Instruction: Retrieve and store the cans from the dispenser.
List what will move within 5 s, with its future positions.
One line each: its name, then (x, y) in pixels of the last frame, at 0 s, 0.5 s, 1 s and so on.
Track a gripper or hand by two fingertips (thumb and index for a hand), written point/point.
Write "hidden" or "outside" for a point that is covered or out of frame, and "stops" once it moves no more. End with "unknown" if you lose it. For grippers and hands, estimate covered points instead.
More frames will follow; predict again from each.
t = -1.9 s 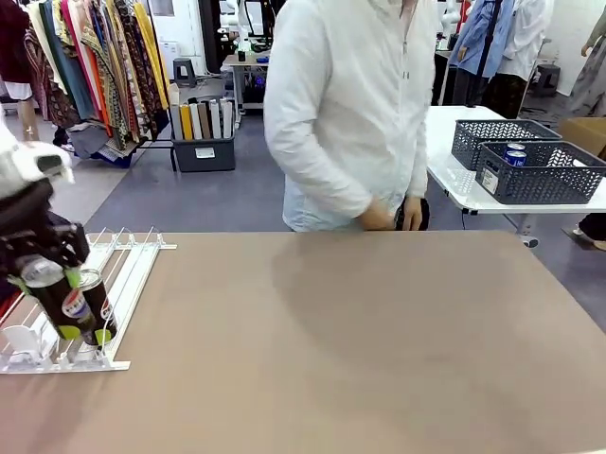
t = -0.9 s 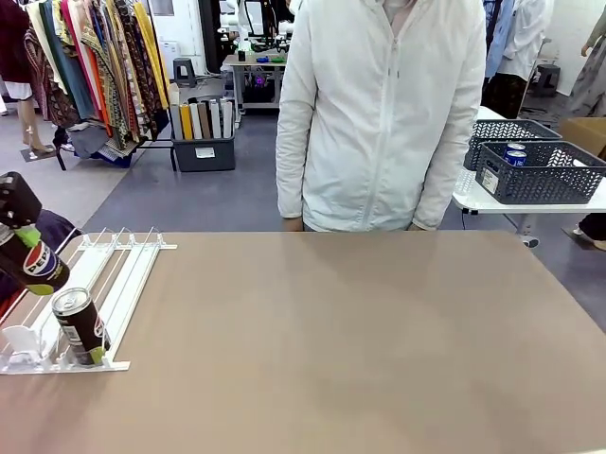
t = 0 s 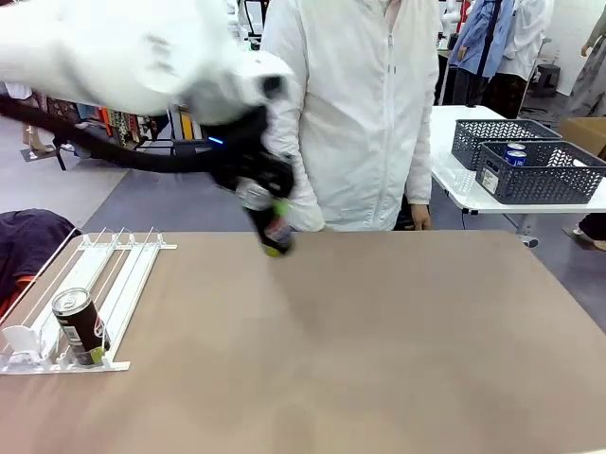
black Pepsi can: (265, 218) (297, 263) (322, 298) stops
gray perforated plastic basket: (505, 146) (505, 146) (504, 145) (502, 149) (501, 194) (500, 239) (498, 262) (496, 284) (495, 293) stops
hand on the left: outside outside (473, 134)/(472, 143) (486, 135)/(485, 145) (454, 163)/(454, 179) (421, 190)/(422, 213) (404, 197)/(407, 217) (387, 204)/(392, 221) (364, 212)/(366, 228) (337, 221)/(334, 235) (310, 230)/(302, 242)
hand on the right: (418, 228)/(424, 234) (438, 164)/(443, 171) (454, 113)/(457, 120) outside outside (476, 184)/(489, 184) (472, 194)/(487, 199) (468, 203)/(485, 214) (451, 213)/(466, 226) (425, 224)/(435, 236) (400, 235)/(404, 245)
robot's left gripper: (272, 209)/(241, 204) (348, 291)/(320, 278) (338, 298)/(313, 286) (337, 294)/(310, 282) (344, 273)/(304, 258) (296, 181)/(251, 183) (118, 150)/(101, 186) (57, 194)/(64, 237) (53, 186)/(58, 229) (53, 186)/(58, 229) (79, 227)/(49, 253)

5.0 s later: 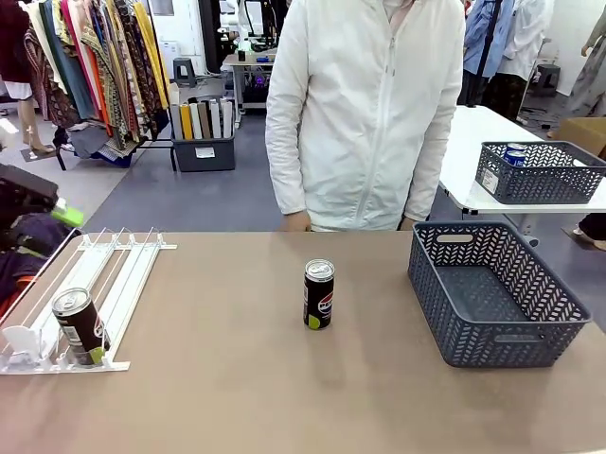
black Pepsi can: (319, 294) (319, 294) (333, 291) (402, 274) (472, 256) stops
black Pepsi can: (81, 327) (81, 327) (81, 327) (81, 327) (81, 327) (81, 327) (80, 327) (74, 319) (50, 283) (33, 257) (39, 264)
hand on the left: (310, 230)/(302, 242) (325, 246)/(300, 265) (352, 257)/(317, 281) (424, 249)/(403, 269) (496, 242)/(490, 258) (493, 228)/(484, 250) (367, 232)/(359, 247) (292, 232)/(285, 244) (294, 234)/(287, 245) (287, 239)/(281, 249) (271, 240)/(265, 251)
hand on the right: (400, 235)/(404, 245) (396, 235)/(401, 245) (394, 235)/(398, 245) (392, 235)/(397, 244) (390, 235)/(396, 243) (389, 228)/(398, 235) (393, 233)/(400, 241) (395, 236)/(401, 245) (397, 235)/(402, 245) (392, 236)/(397, 246) (372, 238)/(378, 248)
robot's left gripper: (79, 227)/(49, 253) (63, 272)/(3, 266) (69, 264)/(14, 264) (87, 292)/(34, 292) (102, 319)/(52, 320) (105, 313)/(55, 315) (96, 318)/(60, 320) (91, 316)/(58, 317) (48, 265)/(10, 261) (32, 253)/outside (38, 254)/outside

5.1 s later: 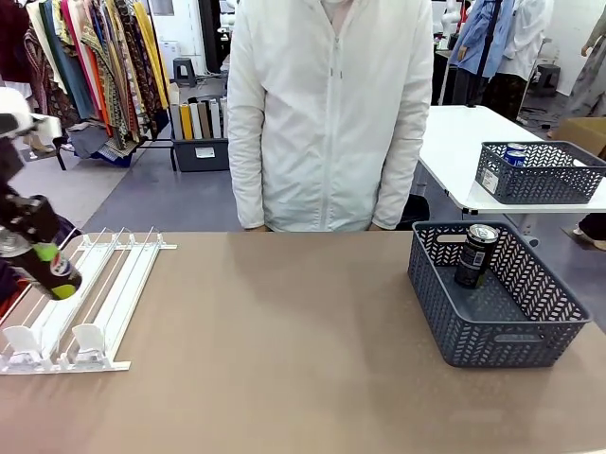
black Pepsi can: (40, 265) (217, 246) (295, 305) (298, 297) (294, 301) (294, 308) (294, 308) (294, 308) (371, 258) (430, 237) (443, 257)
hand on the left: (268, 240)/(262, 252) outside outside outside outside outside (304, 210)/(304, 222) (310, 253)/(295, 269) (386, 228)/(373, 248) (443, 207)/(437, 228) (459, 233)/(450, 252)
hand on the right: (368, 238)/(374, 249) (365, 238)/(370, 249) (369, 239)/(375, 250) (372, 239)/(378, 250) (374, 238)/(379, 249) (376, 238)/(381, 249) (375, 238)/(381, 249) (376, 234)/(383, 244) (376, 229)/(383, 237) outside outside
robot's left gripper: (46, 256)/(8, 250) (218, 245)/(196, 230) (309, 302)/(284, 291) (312, 295)/(286, 284) (310, 296)/(281, 284) (316, 288)/(276, 273) (290, 247)/(248, 243) (132, 202)/(106, 237) (63, 220)/(60, 264) (77, 211)/(70, 254) (75, 212)/(68, 255)

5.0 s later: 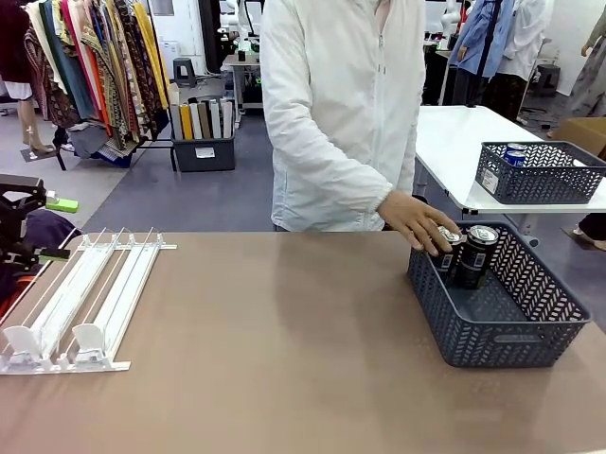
black Pepsi can: (476, 256) (476, 256) (476, 256) (476, 256) (476, 257) (464, 247) (446, 233) hidden hidden hidden hidden
black Pepsi can: (443, 257) (443, 257) (442, 257) (442, 257) (442, 257) (433, 249) (419, 237) hidden hidden hidden hidden
gray perforated plastic basket: (495, 293) (495, 293) (495, 293) (495, 293) (496, 293) (487, 281) (476, 247) (481, 205) (486, 163) (491, 147) (495, 147)
hand on the left: (459, 233)/(450, 252) (348, 230)/(341, 241) (304, 225)/(300, 234) (359, 219)/(360, 233) (405, 223)/(404, 251) (412, 228)/(413, 270) (410, 208)/(417, 242) (440, 181)/(442, 205) (470, 154)/(467, 169) (434, 163)/(429, 174) (355, 196)/(349, 207)
hand on the right: outside outside (402, 231)/(409, 240) (421, 220)/(432, 228) (457, 221)/(472, 226) (479, 220)/(495, 223) (456, 203)/(470, 207) outside outside outside outside

